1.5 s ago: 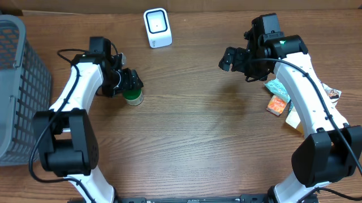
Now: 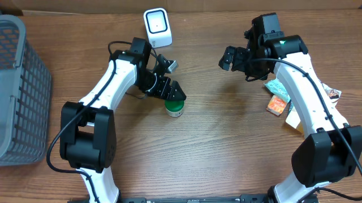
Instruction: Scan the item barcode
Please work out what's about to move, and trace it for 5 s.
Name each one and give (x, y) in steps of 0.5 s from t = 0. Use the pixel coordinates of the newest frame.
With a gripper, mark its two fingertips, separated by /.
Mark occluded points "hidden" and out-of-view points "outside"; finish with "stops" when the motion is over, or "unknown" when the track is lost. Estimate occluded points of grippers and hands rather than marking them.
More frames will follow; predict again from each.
small jar with green lid: (175, 106) (177, 105) (180, 104) (182, 103) (182, 103) (182, 103) (186, 99) (190, 95) (195, 91) stops
robot's left gripper: (169, 94)/(182, 97) (145, 92)/(147, 91) (163, 106)/(163, 106) (174, 90)/(175, 90) (133, 77)/(134, 77) (125, 81)/(131, 79) (99, 85)/(118, 78) (89, 88)/(114, 78) stops
robot's right gripper: (221, 66)/(246, 72) (222, 66)/(247, 72) (222, 65)/(247, 71) (213, 72)/(238, 74) (176, 98)/(193, 78) (175, 109)/(188, 89) (178, 110)/(188, 94) (178, 105)/(188, 92) (188, 87)/(206, 87) (181, 87)/(204, 77) (187, 94)/(204, 76)

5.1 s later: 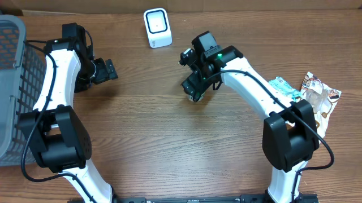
small jar with green lid: (195, 91) (195, 91) (194, 90) (194, 90) (194, 90) (194, 90) (189, 88) (166, 74) (153, 60) (160, 49) (165, 12)
robot's right gripper: (188, 92)/(205, 74) (188, 94)/(203, 77) (189, 95)/(203, 79) (189, 95)/(203, 79) (189, 95)/(203, 79) (190, 97)/(203, 82) (191, 94)/(201, 84) (176, 76)/(187, 70) (155, 53)/(159, 54) (161, 47)/(169, 48) (165, 16)/(180, 7)

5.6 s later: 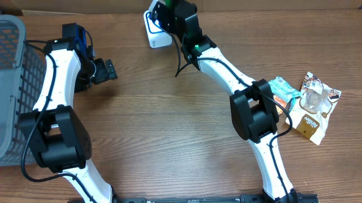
small jar with green lid: (163, 1) (158, 1) (154, 5) (150, 9) (151, 14) hidden (223, 73) (237, 80) (252, 86) (266, 93) (266, 93)
robot's right gripper: (164, 11)/outside (159, 13)/outside (159, 20)/(161, 6) (152, 20)/(154, 7) (153, 24)/(155, 10) (186, 3)/outside (219, 70)/(236, 68) (253, 82)/(269, 87) (258, 80)/(283, 91) (271, 34)/(304, 50) (288, 52)/(324, 68)

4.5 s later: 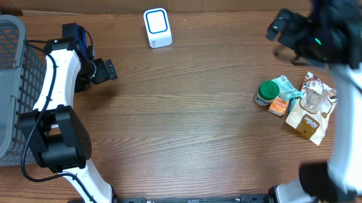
robot's left gripper: (88, 88)/(113, 78) (88, 88)/(113, 78) (88, 88)/(113, 78) (88, 88)/(113, 78) (88, 88)/(113, 78) (88, 88)/(113, 78) (88, 88)/(113, 78) (88, 88)/(113, 78) (87, 78)/(114, 69) (64, 70)/(102, 62) (59, 68)/(102, 68)
robot's right gripper: (271, 34)/(304, 50) (288, 52)/(324, 68) (306, 54)/(346, 70) (294, 77)/(325, 85) (272, 105)/(297, 109) (258, 113)/(286, 113) (256, 114)/(284, 113) stops

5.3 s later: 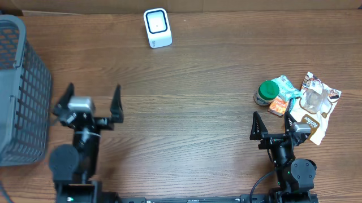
robot's left gripper: (77, 87)/(115, 88) (92, 111)/(125, 113) (98, 117)/(129, 120) stops

